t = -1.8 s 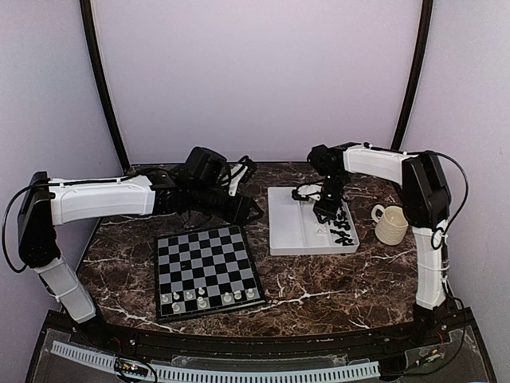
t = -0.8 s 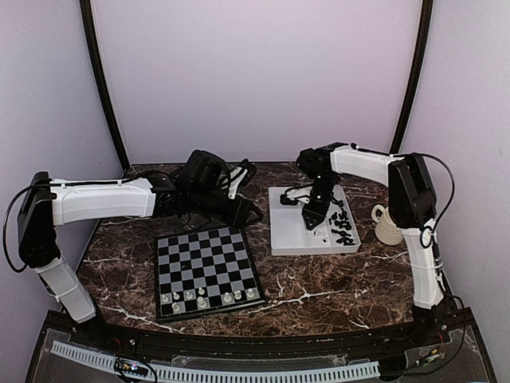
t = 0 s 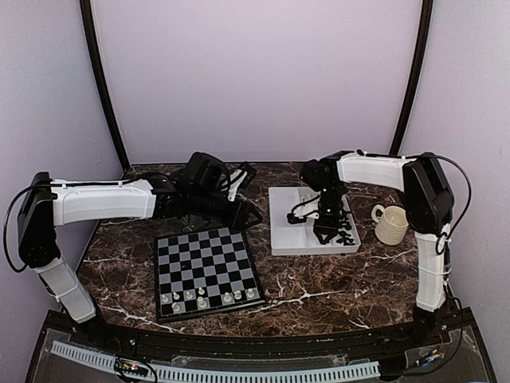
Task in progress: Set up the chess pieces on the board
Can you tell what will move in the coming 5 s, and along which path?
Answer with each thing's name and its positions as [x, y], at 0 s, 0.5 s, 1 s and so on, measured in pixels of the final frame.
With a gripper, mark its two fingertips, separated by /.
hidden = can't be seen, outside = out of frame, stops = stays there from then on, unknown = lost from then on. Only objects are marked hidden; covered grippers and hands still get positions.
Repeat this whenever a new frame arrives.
white chess piece: hidden hidden hidden [308, 227] [306, 217] [304, 205] [301, 211] [303, 206] [302, 190] [300, 181] [300, 181]
robot's left gripper: [249, 214]/[261, 219] [249, 214]/[260, 219] [249, 214]/[261, 219] [251, 215]/[262, 220] [263, 219]/[274, 223] [287, 208]/[297, 205] [294, 212]/[302, 207] [300, 206]/[303, 203] [297, 186]/[298, 183] [297, 179]/[297, 176] [297, 178]/[297, 175]
robot's right gripper: [323, 243]/[325, 233] [325, 245]/[326, 234] [315, 238]/[316, 233] [313, 230]/[314, 228] [316, 219]/[317, 218] [311, 210]/[312, 209] [305, 214]/[306, 213] [306, 212]/[308, 206] [311, 178]/[312, 175] [302, 182]/[301, 183] [301, 182]/[300, 183]

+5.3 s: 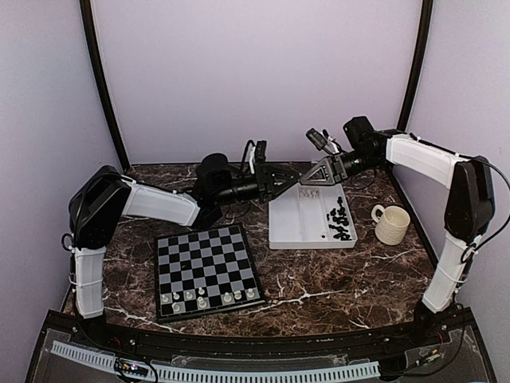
white chess piece: [300, 181] [299, 183] hidden hidden hidden hidden hidden [237, 269] [237, 269] [237, 269] [226, 267]
robot's left gripper: [296, 179]/[297, 176] [295, 181]/[297, 178] [265, 169]/[272, 165] [189, 164]/[199, 160] [171, 158]/[181, 154] [168, 154]/[178, 150] [174, 157]/[184, 154] [220, 208]/[230, 213] [236, 256]/[244, 263] [237, 265]/[240, 268] [231, 257]/[233, 259]
robot's right gripper: [302, 182]/[301, 183] [302, 183]/[302, 183] [299, 196]/[300, 195] [275, 229]/[275, 226] [235, 260]/[234, 257] [238, 269]/[236, 262] [243, 274]/[238, 260] [310, 214]/[313, 202] [330, 207]/[337, 198] stops

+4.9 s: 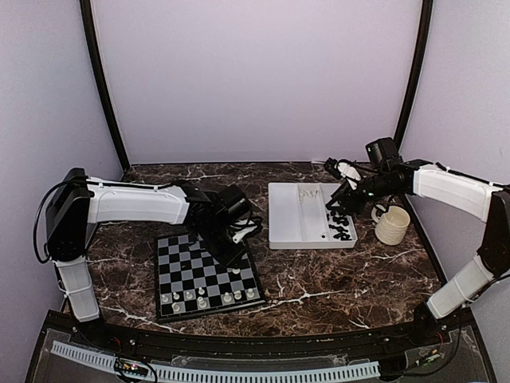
white chess piece: [236, 269] [197, 263] [185, 294] [189, 301] stops
robot's left gripper: [236, 264]/[238, 266] [197, 259]/[199, 261] [183, 289]/[186, 291] [188, 297]/[191, 299] [189, 299]/[191, 301] [188, 299]/[191, 301] [187, 299]/[192, 302] [188, 270]/[199, 278] [228, 202]/[243, 208] [244, 202]/[257, 207] [243, 202]/[256, 206]
robot's right gripper: [328, 207]/[334, 197] [327, 210]/[333, 200] [327, 212]/[332, 203] [326, 213]/[332, 203] [326, 213]/[332, 204] [326, 214]/[331, 204] [326, 214]/[331, 204] [326, 209]/[332, 200] [317, 192]/[324, 185] [306, 193]/[314, 188] [300, 195]/[309, 191]

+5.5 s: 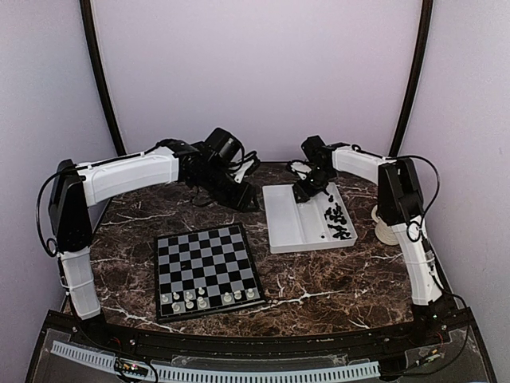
white chess piece: hidden hidden hidden [306, 195] [291, 191] [286, 193] [287, 194] [287, 186] [287, 178] [286, 172] [286, 171]
robot's left gripper: [245, 205]/[258, 210] [246, 210]/[259, 214] [246, 211]/[259, 215] [256, 204]/[269, 206] [278, 190]/[286, 184] [282, 196]/[287, 191] [285, 195]/[287, 191] [281, 174]/[282, 171] stops
robot's right gripper: [297, 201]/[309, 194] [300, 208]/[309, 203] [302, 203]/[305, 202] [310, 199]/[312, 198] [297, 192]/[298, 190] [289, 198]/[290, 196] [289, 199]/[293, 189] [294, 182]/[297, 183] [290, 171]/[290, 176] [292, 169]/[292, 172] [292, 171]/[292, 172]

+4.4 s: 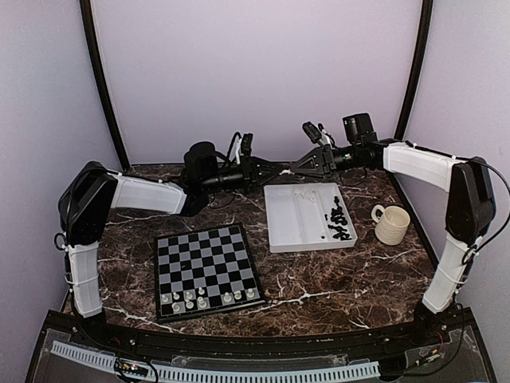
white chess piece: [286, 172] [286, 172] [285, 168] [250, 229] [223, 275] [214, 290] [215, 296] hidden hidden hidden hidden
robot's left gripper: [281, 172]/[282, 169] [281, 171]/[282, 168] [266, 173]/[272, 169] [187, 150]/[197, 147] [176, 157]/[186, 154] stops
robot's right gripper: [292, 169]/[292, 172] [292, 171]/[292, 172] [290, 168]/[292, 168] [251, 222]/[251, 218] [226, 282]/[225, 278] [218, 288]/[217, 284] [220, 294]/[218, 291] [219, 298]/[218, 294] [220, 304]/[216, 293] [215, 305]/[211, 293] [213, 302]/[211, 297]

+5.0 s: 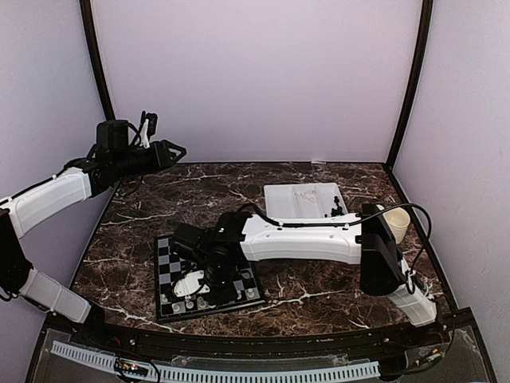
white chess pawn: [310, 196] [310, 196] [310, 196] [310, 196] [310, 196] [310, 196] hidden hidden hidden [310, 202] [282, 203]
robot's left gripper: [175, 155]/[185, 151] [175, 156]/[185, 152] [177, 157]/[186, 153] [177, 158]/[187, 153] [177, 158]/[187, 154] [182, 165]/[191, 161] [195, 172]/[203, 169] [202, 182]/[210, 180] [203, 180]/[211, 178] [209, 182]/[217, 181] [238, 187]/[245, 187]
robot's right gripper: [212, 302]/[211, 297] [214, 299]/[213, 295] [214, 298]/[213, 294] [217, 296]/[216, 292] [220, 300]/[216, 288] [236, 246]/[236, 232] [309, 194]/[313, 189] [303, 199]/[308, 193] [307, 197]/[310, 195] [311, 194]/[313, 193] [286, 192]/[286, 191]

